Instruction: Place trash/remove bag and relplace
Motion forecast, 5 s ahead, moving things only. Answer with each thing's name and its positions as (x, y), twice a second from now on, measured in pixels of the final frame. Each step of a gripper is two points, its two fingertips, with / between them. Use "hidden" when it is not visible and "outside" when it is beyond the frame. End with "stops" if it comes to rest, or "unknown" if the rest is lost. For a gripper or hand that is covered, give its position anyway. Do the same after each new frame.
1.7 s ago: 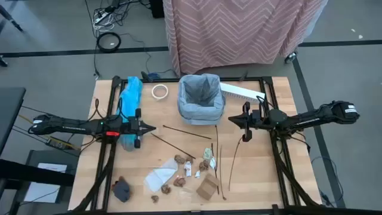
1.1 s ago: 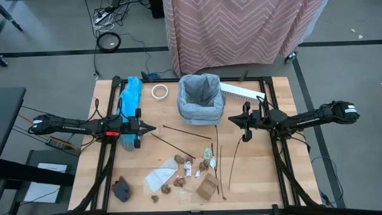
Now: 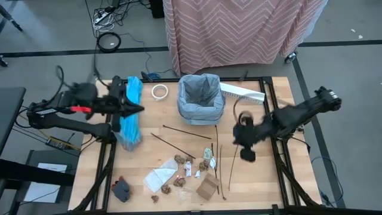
thin brown twig: (234, 163) (234, 163) (234, 163) (234, 163) (234, 163) (234, 163) (232, 164) (224, 161) (221, 153) (212, 122) (202, 92)
robot's left gripper: (145, 110)/(145, 111) (152, 121)/(152, 121) (151, 121)/(152, 122) (152, 120)/(152, 121) (156, 121)/(156, 122) (157, 122)/(157, 123) (157, 122)/(157, 123) (157, 122)/(157, 122) (157, 122)/(157, 122) (159, 117)/(159, 118) (160, 114)/(160, 115)
robot's right gripper: (235, 146)/(235, 146) (240, 161)/(237, 153) (235, 164)/(231, 157) (237, 164)/(234, 157) (237, 165)/(235, 158) (236, 164)/(234, 157) (237, 162)/(236, 161) (232, 162)/(232, 162) (225, 153)/(225, 153) (200, 82)/(200, 82) (185, 74)/(185, 74)

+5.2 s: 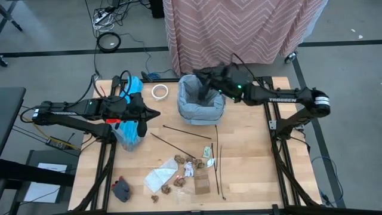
thin brown twig: (198, 79) (195, 80) (191, 97) stops
curved dark twig: (217, 148) (217, 148) (217, 148) (217, 148) (217, 149) (219, 151) (213, 136) (209, 94) (197, 84) (192, 81) (203, 89)
twig with knobbed end: (221, 173) (221, 173) (221, 173) (221, 173) (222, 174) (229, 175) stops
robot's right gripper: (195, 71)/(195, 71) (197, 83)/(199, 81) (211, 120)/(212, 114) (224, 152)/(226, 147) (216, 147)/(220, 144) (218, 150)/(218, 150) (212, 151)/(212, 151) (208, 89)/(208, 89) (192, 72)/(192, 72) (188, 80)/(189, 79) (206, 100)/(207, 95)

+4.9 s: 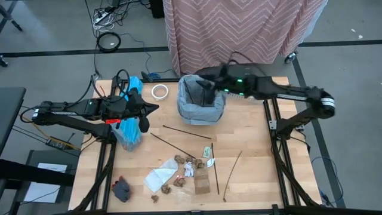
twig with knobbed end: (230, 176) (230, 176) (230, 175) (230, 175) (232, 172) (239, 155) (211, 118) (202, 70) (197, 84) (193, 94) (193, 94)
straight dark twig: (215, 168) (215, 168) (215, 168) (215, 168) (215, 168) (224, 159) (208, 159) stops
robot's right gripper: (197, 85)/(200, 80) (231, 151)/(231, 145) (231, 177)/(230, 171) (233, 182)/(231, 177) (232, 177)/(232, 177) (230, 160)/(230, 160) (207, 113)/(207, 113) (199, 68)/(199, 68) (199, 80)/(199, 80) (201, 81)/(204, 77) (211, 139)/(210, 134)

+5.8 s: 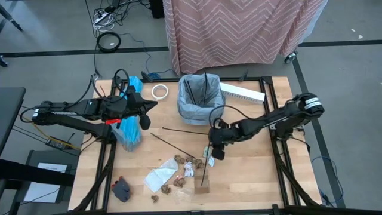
straight dark twig: (207, 161) (207, 161) (207, 157) (206, 156) (206, 156) (206, 156) (215, 156) (217, 157) (217, 157) (218, 157) (213, 144)
robot's right gripper: (210, 145)/(211, 141) (208, 144)/(209, 141) (207, 141)/(210, 138) (214, 141)/(216, 139) (211, 133)/(214, 131) (207, 134)/(211, 133) (209, 137)/(209, 137) (207, 133)/(207, 133) (204, 139)/(209, 136) (204, 137)/(205, 137) (201, 132)/(201, 132)

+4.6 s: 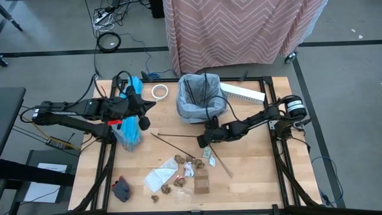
straight dark twig: (218, 157) (211, 140) (207, 125) (213, 117) (215, 112) (217, 98) (220, 75) (199, 84) (198, 90) stops
robot's left gripper: (156, 103)/(156, 104) (156, 103)/(156, 104) (156, 103)/(156, 104) (156, 103)/(156, 103) (156, 103)/(156, 103) (156, 103)/(156, 103) (156, 103)/(156, 103) (156, 103)/(156, 103) (157, 103)/(157, 104) (160, 104)/(160, 104) (164, 105)/(164, 106)
robot's right gripper: (204, 137)/(205, 137) (200, 129)/(200, 129) (209, 98)/(209, 98) (225, 92)/(225, 92) (228, 88)/(228, 88) (236, 78)/(236, 78) (228, 60)/(228, 60) (204, 73)/(204, 73) (216, 70)/(218, 66) (253, 77)/(256, 76) (246, 82)/(249, 81)

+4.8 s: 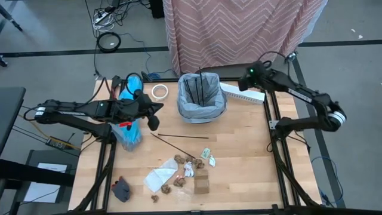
long white box: (242, 93) (242, 93) (239, 102) stops
robot's left gripper: (164, 105)/(164, 105) (164, 105)/(165, 106) (164, 106)/(165, 106) (164, 106)/(165, 106) (164, 106)/(165, 106) (164, 106)/(165, 106) (164, 106)/(165, 106) (170, 109)/(170, 110) (164, 118)/(164, 118) (156, 119)/(156, 120) (153, 119)/(153, 120)
robot's right gripper: (249, 81)/(252, 80) (241, 89)/(244, 88) (231, 100)/(232, 99) (223, 100)/(224, 100) (244, 99)/(244, 98) (243, 96)/(243, 95) (250, 96)/(250, 96) (226, 120)/(226, 120) (217, 145)/(217, 144) (200, 143)/(203, 138) (202, 139)/(205, 135)

